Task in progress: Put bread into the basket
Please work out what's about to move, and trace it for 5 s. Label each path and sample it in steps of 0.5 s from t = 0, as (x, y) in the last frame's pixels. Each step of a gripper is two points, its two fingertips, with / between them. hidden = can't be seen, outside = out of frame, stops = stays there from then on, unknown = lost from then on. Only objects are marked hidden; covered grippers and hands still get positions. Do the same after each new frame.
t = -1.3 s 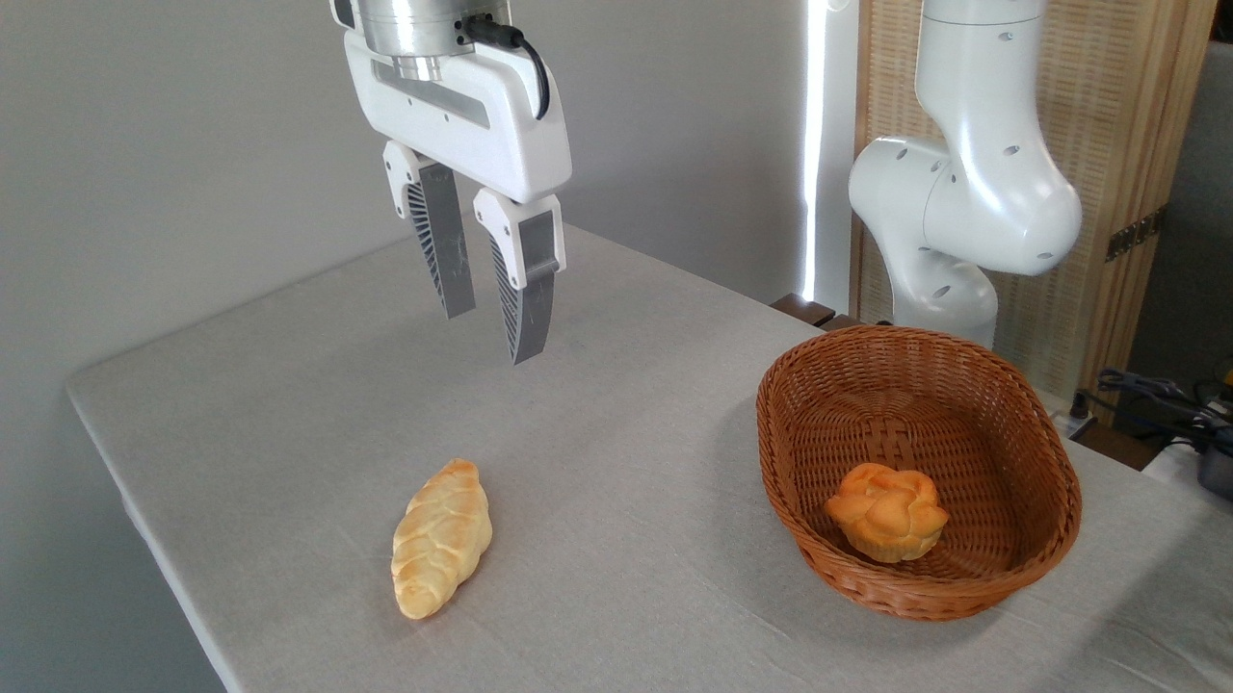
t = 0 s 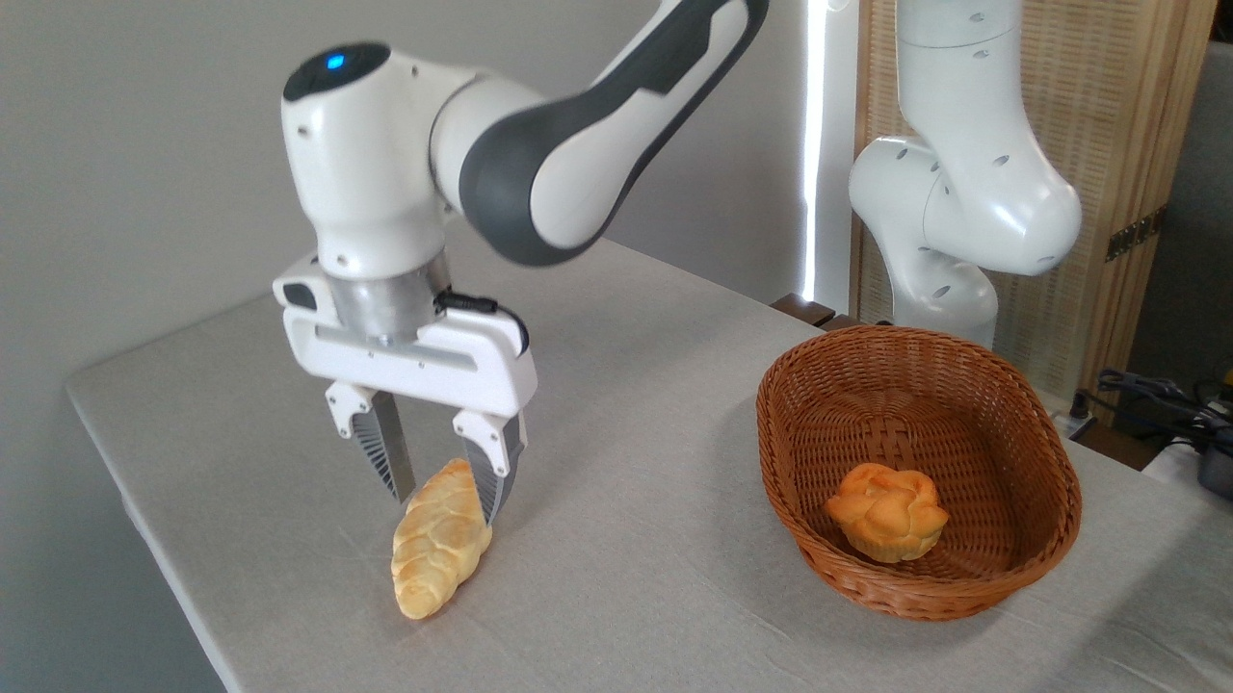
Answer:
long braided bread roll: (441, 537) (441, 537) (435, 536) (468, 461) (671, 325) (814, 311) (833, 310) (859, 409) (869, 441) stops
white gripper with gray fingers: (405, 500)/(489, 524) (395, 517)/(478, 542) (401, 521)/(460, 541) (450, 445)/(484, 460) (663, 317)/(678, 328) (802, 310)/(821, 321) (826, 310)/(839, 324) (829, 308)/(843, 336) (752, 285)/(793, 330) (533, 291)/(595, 338) (480, 302)/(547, 346)

